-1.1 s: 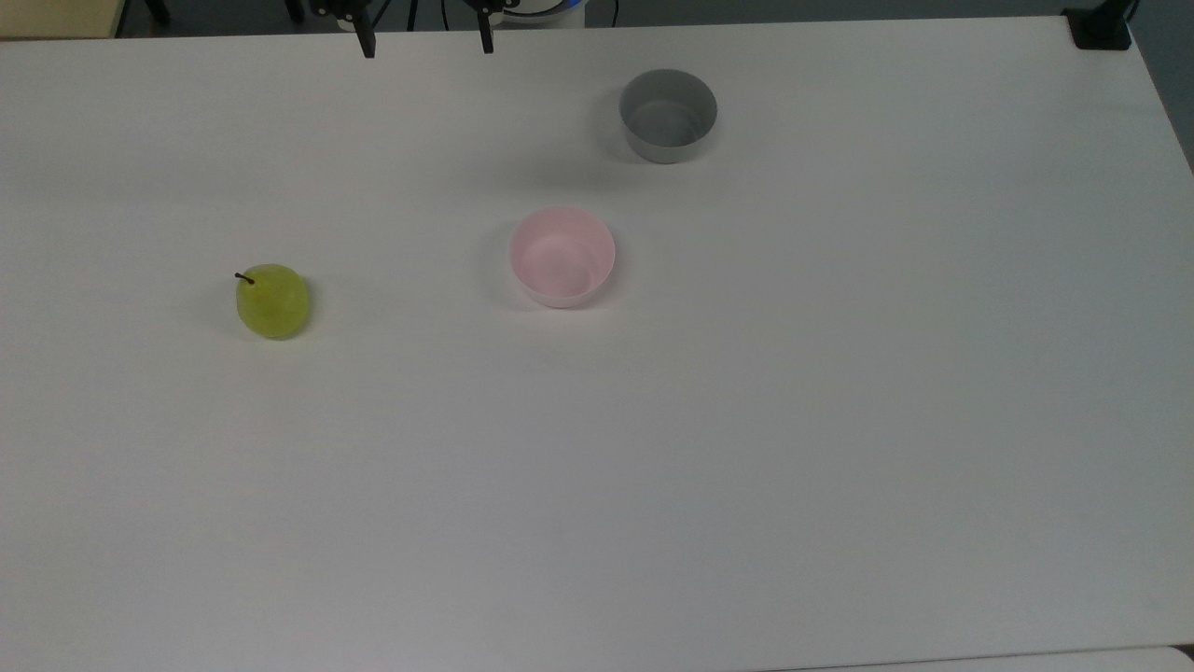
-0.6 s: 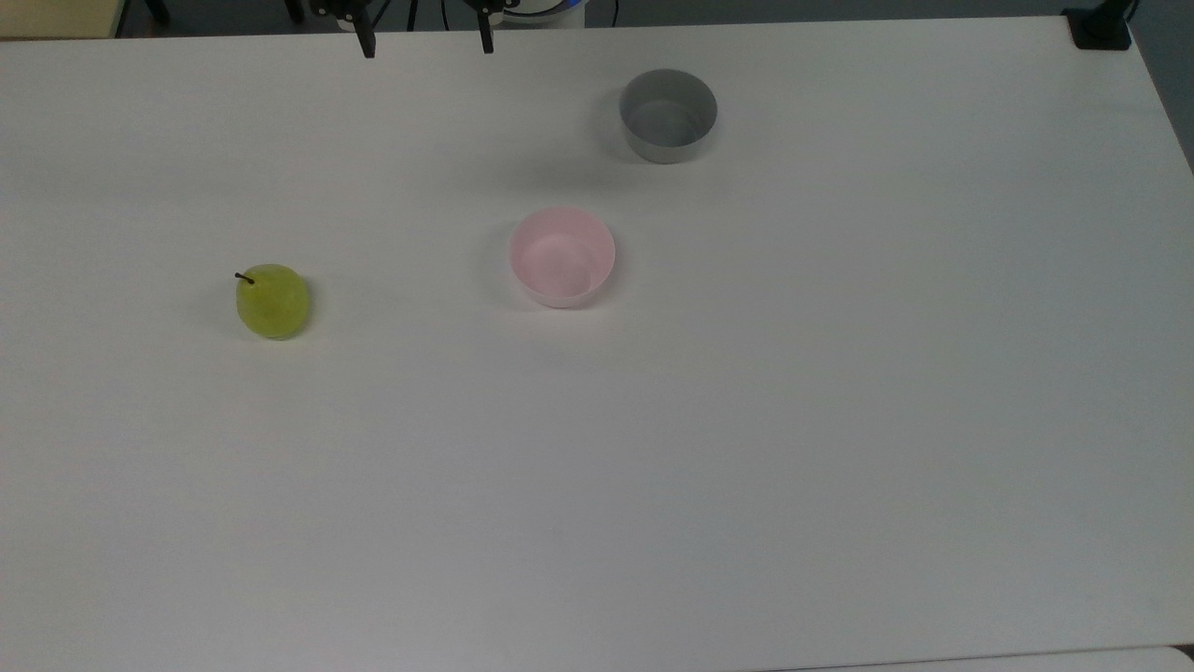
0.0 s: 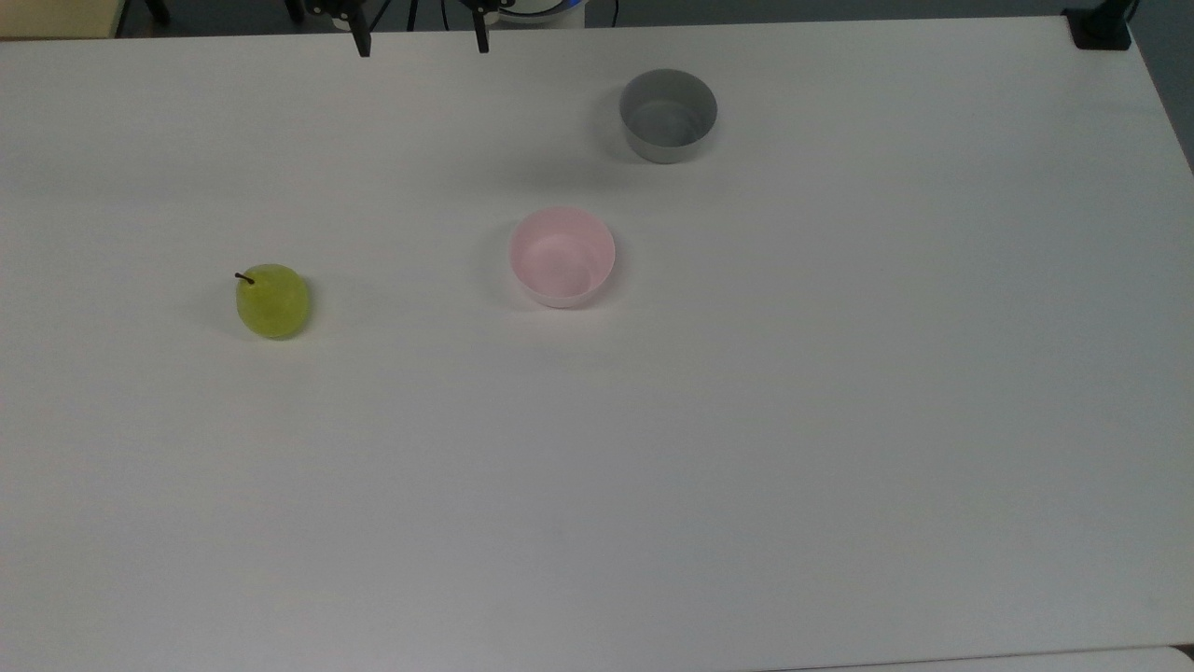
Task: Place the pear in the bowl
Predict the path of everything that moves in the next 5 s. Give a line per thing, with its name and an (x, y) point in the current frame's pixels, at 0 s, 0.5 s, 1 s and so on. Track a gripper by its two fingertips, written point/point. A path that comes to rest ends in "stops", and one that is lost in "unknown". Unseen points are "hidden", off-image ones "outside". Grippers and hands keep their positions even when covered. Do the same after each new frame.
green pear: (272, 301) (272, 301) (272, 301) (272, 301) (272, 301) (272, 301) (272, 304) (262, 295) (237, 194) (271, 108) (369, 86)
black robot gripper: (366, 56)/(483, 52) (303, 56)/(422, 38) (218, 93)/(339, 82) (191, 189)/(302, 183) (205, 259)/(307, 253) (220, 295)/(315, 290) (232, 305)/(303, 302) (223, 297)/(294, 293) (194, 197)/(273, 194) (224, 110)/(310, 107) (324, 89)/(409, 83)

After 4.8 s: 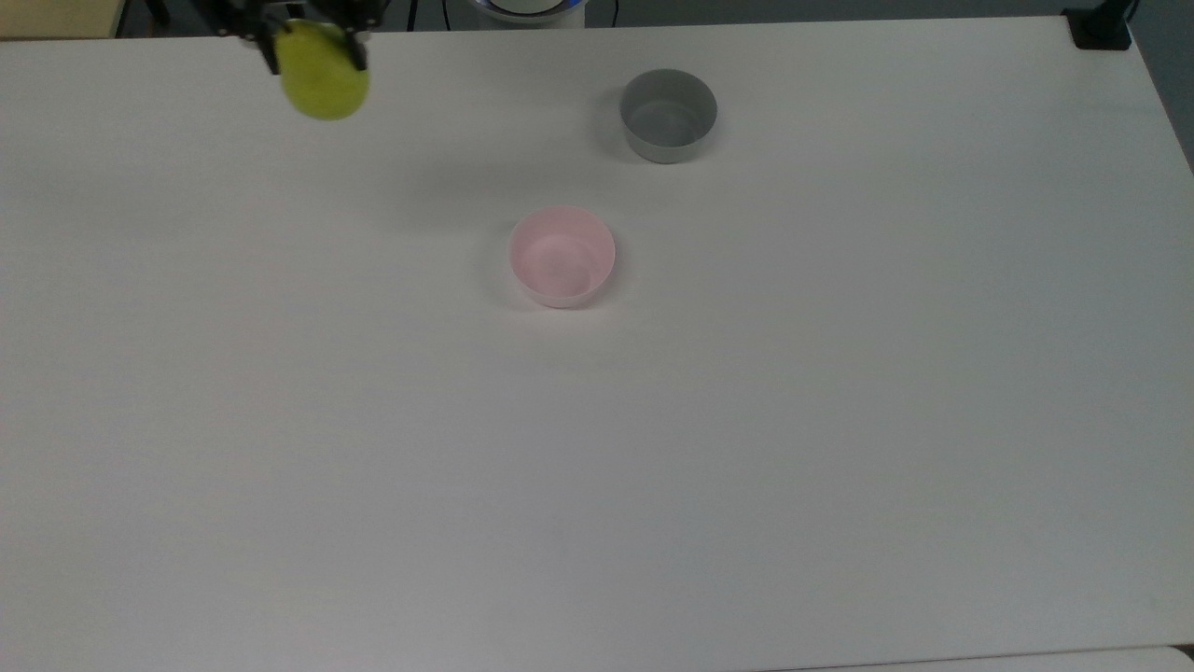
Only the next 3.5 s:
green pear: (321, 71) (433, 105) (508, 154) (542, 215) (563, 246) stops
black robot gripper: (274, 73)/(362, 69) (390, 110)/(470, 102) (469, 161)/(543, 150) (506, 219)/(574, 211) (528, 249)/(592, 242) (528, 255)/(597, 247) (510, 247)/(602, 240) (459, 187)/(560, 183)

